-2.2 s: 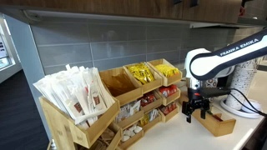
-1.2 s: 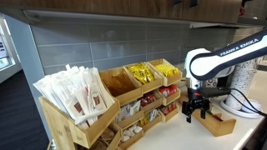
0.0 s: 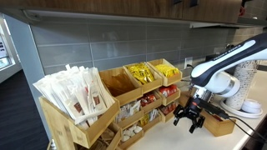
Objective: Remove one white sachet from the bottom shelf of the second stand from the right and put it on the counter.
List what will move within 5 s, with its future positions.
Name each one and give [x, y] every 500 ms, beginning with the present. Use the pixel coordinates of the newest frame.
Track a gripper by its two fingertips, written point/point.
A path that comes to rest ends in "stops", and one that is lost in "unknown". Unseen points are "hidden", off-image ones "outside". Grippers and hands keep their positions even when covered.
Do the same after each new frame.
gripper: [190, 132]/[175, 126] [188, 133]/[174, 125] [180, 129]/[166, 118] [173, 130]/[161, 116] [172, 130]/[161, 116] [170, 128]/[160, 114] [165, 128]/[158, 113] [163, 129]/[158, 115] [159, 128]/[156, 114] [160, 121]/[158, 110] [158, 120]/[156, 109]

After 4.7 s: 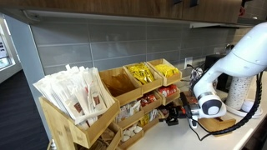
small white sachet: [154, 114] [154, 114] [154, 114] [154, 114] [154, 114] [154, 114] [154, 115] [154, 116] [156, 118] [159, 121] [162, 123]
gripper: [159, 121]/[158, 109] [157, 119]/[156, 109] [155, 116]/[155, 110] [157, 118]/[156, 108] [155, 114]/[155, 110] [155, 112]/[155, 112] [157, 115]/[156, 113] [159, 120]/[157, 113] [158, 115]/[158, 115] [160, 116]/[160, 116] [167, 121]/[167, 121]

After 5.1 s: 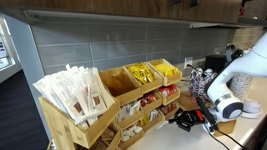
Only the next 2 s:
small white sachet: [163, 124] [163, 128] [164, 132] stops
gripper: [168, 122]/[168, 122] [172, 126]/[170, 121] [176, 131]/[171, 119] [177, 133]/[170, 118] [179, 132]/[171, 117]

